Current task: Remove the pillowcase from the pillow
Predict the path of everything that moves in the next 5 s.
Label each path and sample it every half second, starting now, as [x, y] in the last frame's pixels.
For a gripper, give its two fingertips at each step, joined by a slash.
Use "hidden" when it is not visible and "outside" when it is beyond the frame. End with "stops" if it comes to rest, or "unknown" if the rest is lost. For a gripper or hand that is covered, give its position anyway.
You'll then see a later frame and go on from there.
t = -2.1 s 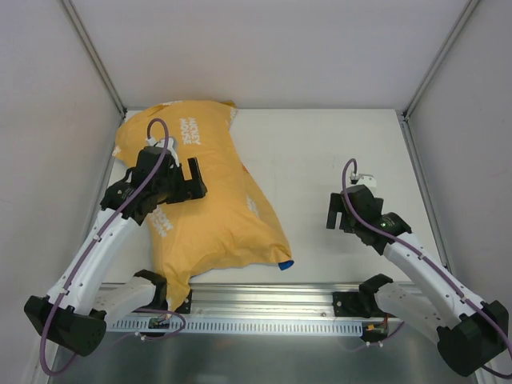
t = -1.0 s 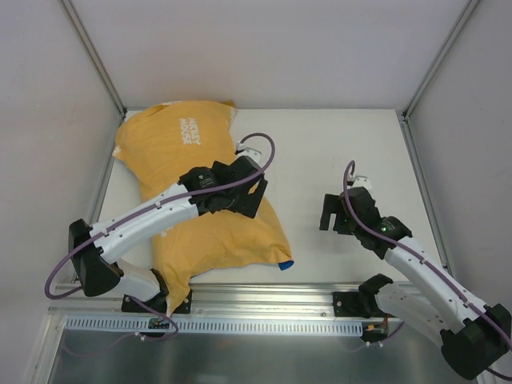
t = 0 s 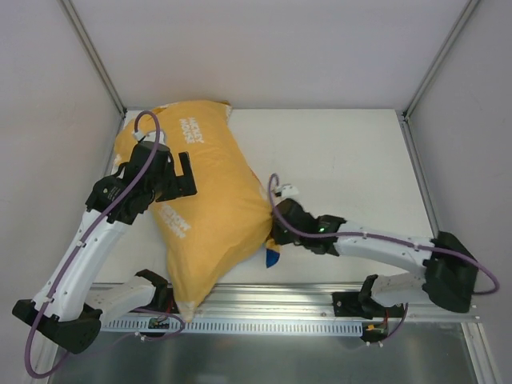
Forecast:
yellow pillowcase: [200, 194] [291, 192] [292, 191] [290, 192] [290, 192] [293, 194] [306, 194] [318, 193] [328, 192] stops
white pillow: hidden [286, 190] [287, 191] [286, 192] [286, 192] [290, 194] [298, 194] [307, 194] [316, 194] stops
robot's left gripper: [162, 190]/[194, 184] [166, 194]/[198, 189] [193, 194]/[223, 190] [201, 196]/[229, 190] [225, 192]/[226, 192] [222, 204]/[223, 204] [221, 210]/[221, 209] [228, 211]/[228, 210] stops
robot's right gripper: [273, 232]/[273, 231] [353, 163]/[380, 176] [330, 214]/[341, 216] [361, 202]/[371, 206] [310, 205]/[336, 206] [250, 199]/[277, 190] [259, 199]/[259, 199] [344, 192]/[344, 192] [276, 189]/[303, 184] [243, 208]/[267, 198] [237, 209]/[260, 199]

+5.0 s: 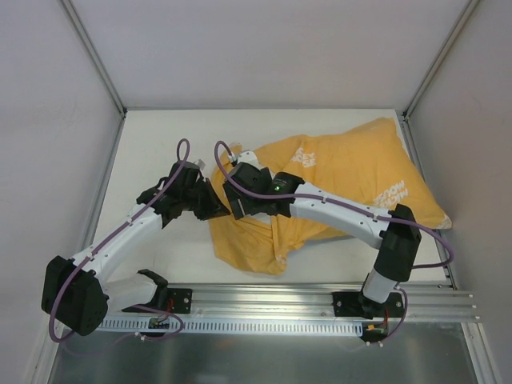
yellow pillowcase: [328, 192] [328, 192] [329, 189] [333, 175] [338, 170] [342, 172] [339, 180] [337, 182] [336, 190] [340, 210] [341, 222]
white pillow: [316, 194] [316, 194] [317, 190] [324, 173] [332, 168] [336, 171] [333, 179] [331, 182] [329, 197] [339, 213] [340, 219]
robot's left gripper: [228, 212]/[229, 211] [227, 212]/[228, 211] [226, 213]/[226, 213] [238, 206]/[238, 206] [235, 241]/[236, 241] [233, 227]/[242, 224] [253, 210]/[271, 205] [259, 205]/[259, 205] [244, 200]/[245, 200] [238, 199]/[260, 200] [262, 221]/[283, 228]
robot's right gripper: [238, 209]/[262, 199] [243, 206]/[269, 197] [257, 204]/[257, 204] [277, 161]/[278, 161] [290, 147]/[290, 147] [293, 164]/[294, 165] [287, 170]/[287, 170] [289, 167]/[290, 167] [303, 214]/[303, 214] [306, 231]/[306, 231] [306, 231]/[306, 231]

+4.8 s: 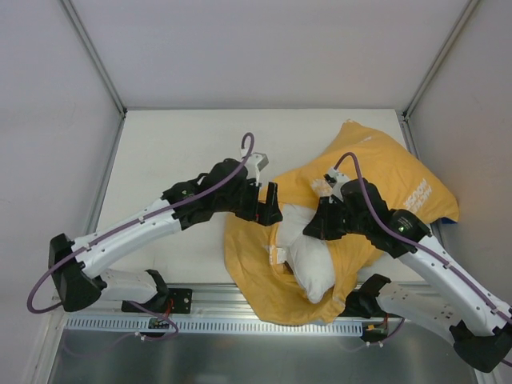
yellow pillowcase: [340, 222] [342, 221] [337, 218] [339, 216] [338, 215] [336, 216] [336, 219] [336, 219] [336, 219] [335, 218] [325, 216]
white pillow: [342, 219] [337, 219] [331, 220] [327, 215] [322, 212] [318, 212] [318, 214] [318, 214] [317, 214] [298, 214] [275, 208]
robot's left gripper: [257, 208]/[281, 217] [252, 214]/[253, 214] [234, 202]/[234, 202] [210, 185]/[233, 175] [223, 220]/[245, 205] [246, 214]/[261, 199] [259, 206]/[260, 206] [257, 210]/[258, 209] [253, 206]/[254, 206] [238, 204]/[239, 203] [203, 177]/[204, 176]
robot's right gripper: [305, 231]/[305, 231] [312, 231]/[312, 231] [332, 239]/[332, 239] [303, 223]/[303, 223] [280, 211]/[280, 211] [279, 214]/[280, 214] [278, 198]/[300, 189] [264, 185]/[268, 184] [278, 177]/[279, 177] [299, 170]/[299, 170] [319, 165]/[338, 169]

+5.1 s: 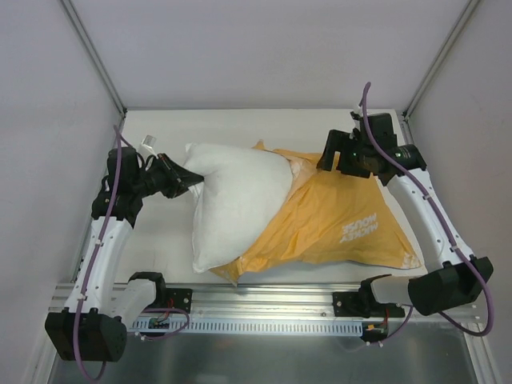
yellow pillowcase: [324, 216] [304, 213] [297, 216] [299, 215] [304, 199] [306, 198] [295, 212] [270, 211] [267, 212] [280, 198] [295, 199]
white pillow: [272, 207] [272, 217] [271, 222] [271, 221] [275, 202] [277, 198] [257, 197] [231, 195] [227, 194] [236, 188] [250, 197]
robot's left gripper: [202, 177]/[202, 176] [196, 194]/[220, 185] [189, 221]/[219, 216] [184, 216]/[214, 211] [201, 238]/[230, 238] [224, 231]/[225, 231] [179, 194]/[180, 193] [151, 186]/[152, 185] [146, 185]/[146, 185] [140, 185]/[141, 184] [126, 177]/[126, 176]
robot's right gripper: [319, 165]/[344, 170] [337, 213]/[365, 217] [326, 226]/[353, 227] [270, 241]/[283, 236] [283, 201]/[283, 201] [290, 203]/[290, 203] [303, 206]/[327, 207] [331, 232]/[359, 234] [320, 273]/[336, 272] [365, 204]/[365, 204] [388, 221]/[398, 229]

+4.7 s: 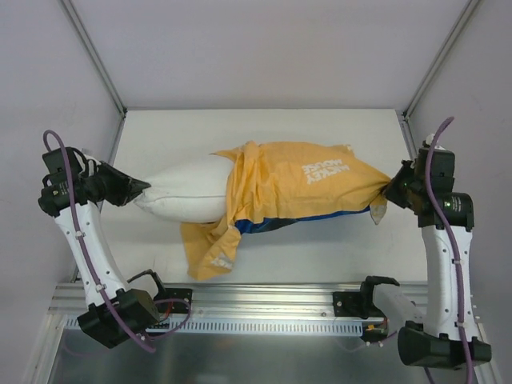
yellow pillowcase: [285, 194] [300, 202] [313, 209] [317, 216] [319, 217] [337, 222] [302, 212] [288, 211] [290, 208] [295, 198] [298, 190]
white pillow: [238, 186] [255, 202] [269, 215] [277, 220] [277, 222] [277, 221] [239, 201] [242, 210] [242, 207] [240, 197] [227, 193]
robot's left gripper: [145, 184]/[145, 184] [136, 181]/[143, 170] [177, 198]/[198, 179] [211, 201]/[211, 200] [208, 204]/[209, 204] [208, 202]/[209, 201] [168, 165]/[169, 164] [166, 176]/[167, 175] [167, 177]/[168, 176] [154, 174]/[155, 174] [126, 168]/[127, 167]
robot's right gripper: [387, 191]/[387, 191] [377, 214]/[398, 234] [334, 177]/[365, 182] [239, 180]/[266, 168] [257, 178]/[257, 177] [324, 163]/[324, 163] [307, 154]/[334, 158] [345, 144]/[361, 164] [321, 155]/[321, 155] [367, 139]/[368, 139] [425, 141]/[425, 141]

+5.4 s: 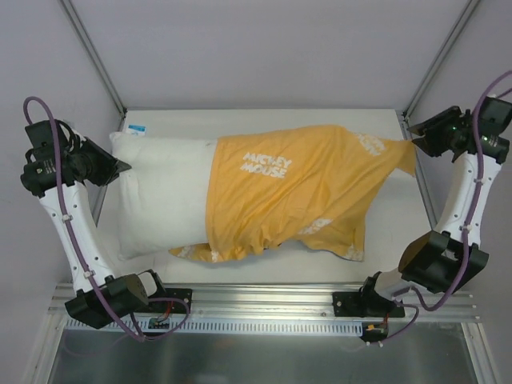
yellow pillowcase: [294, 190] [290, 186] [287, 183] [285, 177] [345, 210] [349, 218] [349, 221] [350, 222] [332, 215] [352, 223] [359, 228]
white pillow: [218, 192] [218, 193] [219, 195] [219, 192] [247, 204] [250, 213] [250, 213] [248, 215] [223, 198] [259, 187] [269, 185]
robot's left gripper: [128, 166]/[129, 165] [152, 191]/[178, 176] [175, 223]/[201, 212] [184, 201]/[185, 201] [153, 166]/[153, 166] [185, 182]/[212, 171] [213, 183]/[232, 177] [215, 185]/[216, 184] [159, 179]/[160, 178] [133, 166]/[133, 166] [188, 171]/[206, 166]
robot's right gripper: [409, 129]/[414, 139] [343, 176]/[368, 188] [264, 220]/[292, 213] [293, 194]/[293, 194] [352, 195]/[352, 195] [342, 195]/[370, 204] [293, 159]/[322, 156] [306, 163]/[306, 163] [351, 155]/[351, 155] [377, 158]/[377, 159] [360, 169]/[360, 169]

